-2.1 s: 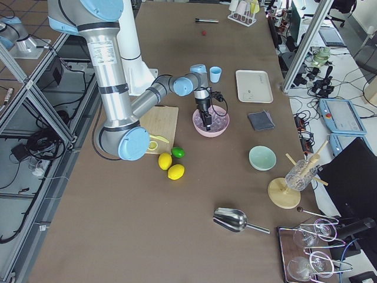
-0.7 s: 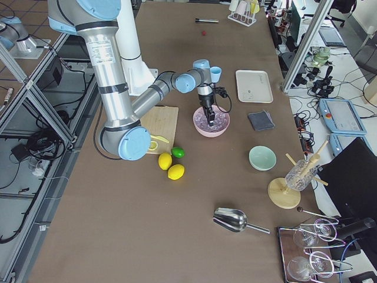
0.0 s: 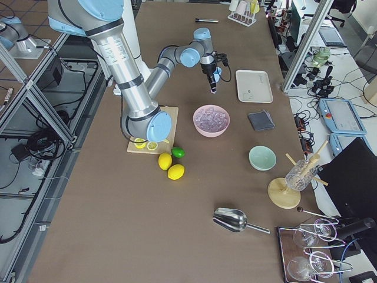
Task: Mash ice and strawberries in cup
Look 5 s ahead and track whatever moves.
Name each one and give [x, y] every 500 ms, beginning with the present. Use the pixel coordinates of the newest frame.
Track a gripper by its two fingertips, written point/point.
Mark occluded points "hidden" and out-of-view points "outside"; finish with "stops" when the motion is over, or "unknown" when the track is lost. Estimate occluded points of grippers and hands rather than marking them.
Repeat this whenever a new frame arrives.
clear ice cube: [214, 92] [214, 81] [213, 70] hidden hidden hidden hidden hidden hidden hidden hidden
robot's left gripper: outside outside outside outside outside outside outside outside [225, 5]/[225, 9] [220, 14]/[219, 19] [214, 19]/[214, 24]
robot's right gripper: [213, 89]/[214, 91] [210, 71]/[211, 73] [214, 67]/[214, 70] [218, 65]/[218, 68] [219, 64]/[218, 69] [217, 59]/[218, 70] [223, 65]/[225, 76] [241, 80]/[248, 94] [242, 121]/[251, 138] [214, 156]/[222, 176] [197, 169]/[202, 190]

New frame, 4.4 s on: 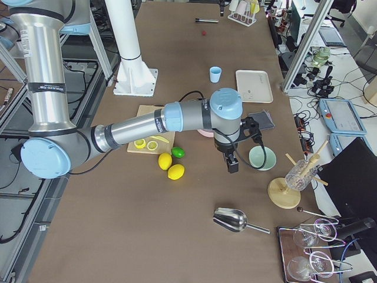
red strawberry: [204, 33] [204, 33] [204, 33] [204, 33] [204, 33] [204, 33] [204, 33] [204, 33] [205, 33] [207, 36] [211, 47]
robot's left gripper: [221, 13]/[221, 17] [216, 18]/[215, 23] [213, 24]/[211, 29] [211, 25]/[209, 30] [210, 27]/[208, 32] [207, 29]/[206, 34] [205, 32]/[204, 37] [204, 33]/[203, 36] [203, 33]/[202, 35] [210, 36]/[210, 38] [217, 46]/[217, 49]
robot's right gripper: [222, 150]/[230, 170] [200, 167]/[206, 188] [192, 172]/[197, 194] [193, 175]/[195, 197] [200, 179]/[200, 201] [201, 180]/[200, 202] [201, 178]/[201, 200] [201, 178]/[201, 199] stops

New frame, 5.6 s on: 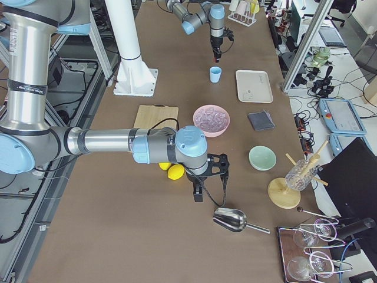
robot's left gripper: [215, 61]/[216, 63] [217, 65]/[218, 67] [216, 65]/[218, 68] [212, 53]/[216, 60] [212, 32]/[214, 39] [210, 17]/[210, 23] [207, 14]/[207, 20] [205, 15]/[205, 20] [207, 16]/[207, 21] [208, 18]/[207, 23] [208, 20]/[207, 24]

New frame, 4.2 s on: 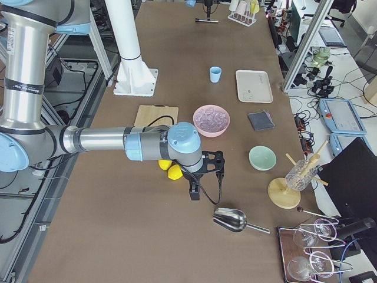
steel muddler with black tip: [207, 21] [208, 21] [209, 21] [212, 21] [223, 26] [234, 30] [235, 36] [230, 45] [225, 52] [224, 55] [223, 59]
robot's left gripper: [208, 17]/[207, 21] [208, 20]/[207, 24] [207, 22]/[207, 24] [214, 22]/[214, 23] [232, 13]/[232, 15] [240, 24]/[240, 26] [239, 35]/[240, 38] [231, 42]/[232, 44] [226, 51]/[227, 54] [226, 54]/[227, 57] [224, 57]/[225, 59]

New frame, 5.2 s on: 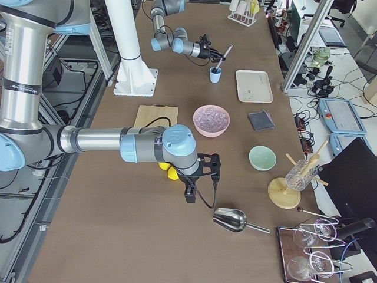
steel muddler with black tip: [222, 60] [222, 60] [221, 59] [220, 59] [222, 51] [223, 42] [225, 34] [220, 27] [214, 21] [210, 21] [209, 22]
robot's left gripper: [224, 58]/[224, 60] [224, 56]/[225, 58] [226, 51]/[227, 54] [222, 57]/[223, 59] [222, 55]/[223, 58] [225, 42]/[226, 44] [226, 34]/[227, 35] [226, 23]/[227, 24] [215, 20]/[216, 22] [210, 22]/[210, 24] [209, 22]/[208, 24]

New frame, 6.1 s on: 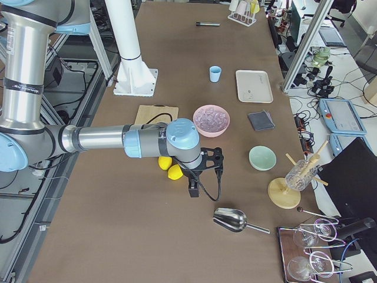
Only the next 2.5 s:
robot's left gripper: outside/[213, 4] outside outside outside stops

